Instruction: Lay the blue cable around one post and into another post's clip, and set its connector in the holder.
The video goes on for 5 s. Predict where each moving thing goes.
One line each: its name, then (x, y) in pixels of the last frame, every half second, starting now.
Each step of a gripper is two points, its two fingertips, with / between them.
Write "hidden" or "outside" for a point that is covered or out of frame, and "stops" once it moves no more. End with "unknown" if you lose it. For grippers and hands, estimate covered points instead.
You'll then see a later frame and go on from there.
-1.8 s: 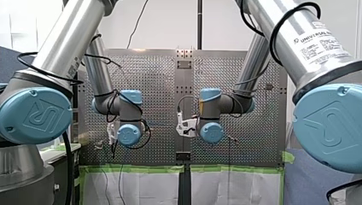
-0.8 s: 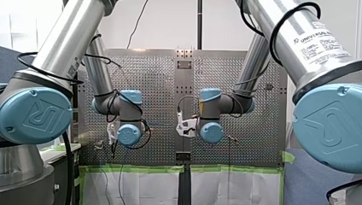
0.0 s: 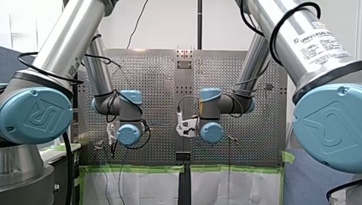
thin blue cable: (130, 142) (130, 143) (130, 144) (132, 143) (134, 137) (129, 129) (122, 122) (115, 116) (108, 109) (100, 102) (98, 101)
left gripper: (139, 127)/(139, 129) (138, 129)/(138, 131) (137, 130)/(137, 132) (139, 127)/(139, 130) (141, 117)/(141, 120) (137, 105)/(137, 107) (131, 92)/(131, 94) (125, 78)/(125, 80) (118, 63)/(118, 65) (110, 48)/(110, 50) (107, 46)/(107, 48)
right gripper: (205, 125)/(205, 127) (204, 124)/(204, 126) (203, 123)/(203, 125) (204, 120)/(204, 122) (204, 105)/(204, 108) (203, 86)/(203, 89) (201, 75)/(201, 77) (198, 68)/(198, 70) (194, 62)/(194, 64) (189, 56)/(189, 58) (184, 54)/(184, 57)

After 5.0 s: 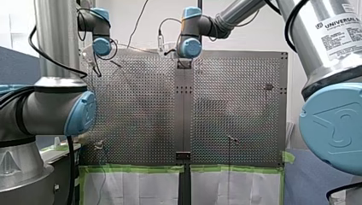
thin blue cable: (98, 101) (97, 100) (95, 99) (96, 99) (100, 100) (104, 101) (108, 102) (112, 103) (118, 103) (125, 103) (133, 103)
left gripper: (107, 46)/(107, 48) (101, 49)/(101, 52) (95, 53)/(95, 55) (96, 59)/(96, 61) (100, 65)/(100, 67) (103, 70)/(103, 72) (105, 74)/(105, 76) (106, 76)/(106, 78) stops
right gripper: (184, 54)/(184, 57) (182, 55)/(182, 57) (179, 55)/(179, 58) (180, 58)/(180, 60) (184, 59)/(184, 61) (188, 65)/(188, 67) (190, 74)/(190, 76) (195, 83)/(195, 85) (204, 91)/(204, 93) (217, 100)/(217, 102) (231, 111)/(231, 113)

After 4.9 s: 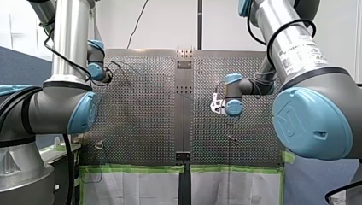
thin blue cable: (131, 103) (143, 104) (150, 105) (156, 108) (159, 111) (158, 113) (157, 114) stops
left gripper: (107, 76)/(107, 78) (109, 77)/(109, 79) (109, 78)/(109, 80) (110, 79)/(110, 81) (111, 79)/(111, 81) (113, 79)/(113, 81) (119, 82)/(119, 84) (122, 86)/(122, 89) (119, 86)/(119, 90) (113, 72)/(113, 76) (108, 55)/(108, 59)
right gripper: (228, 107)/(228, 109) (244, 128)/(244, 130) (258, 137)/(258, 139) (273, 155)/(273, 157) (282, 167)/(282, 169) (279, 162)/(279, 164) (277, 149)/(277, 151) (276, 141)/(276, 144) stops

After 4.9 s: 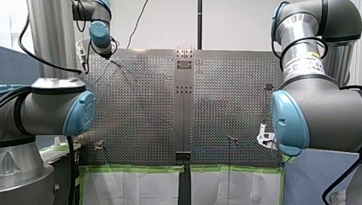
left gripper: (108, 57)/(107, 61) (110, 49)/(109, 53) (109, 57)/(108, 60) (109, 58)/(109, 61) (108, 59)/(108, 62) (106, 59)/(105, 62) (106, 59)/(106, 62) (112, 62)/(111, 66) (123, 74)/(122, 77) (136, 92)/(135, 96) (153, 100)/(151, 104)

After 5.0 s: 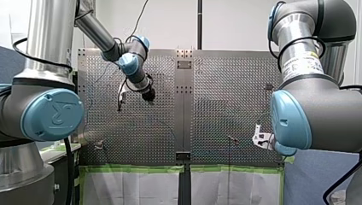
left gripper: (153, 100)/(151, 104) (172, 101)/(170, 105) (191, 100)/(189, 104) (196, 108)/(195, 112) (201, 116)/(200, 121) (200, 122)/(199, 127) (200, 133)/(199, 137) (198, 149)/(197, 154) (197, 166)/(195, 170) (195, 180)/(194, 185) (193, 180)/(192, 185)

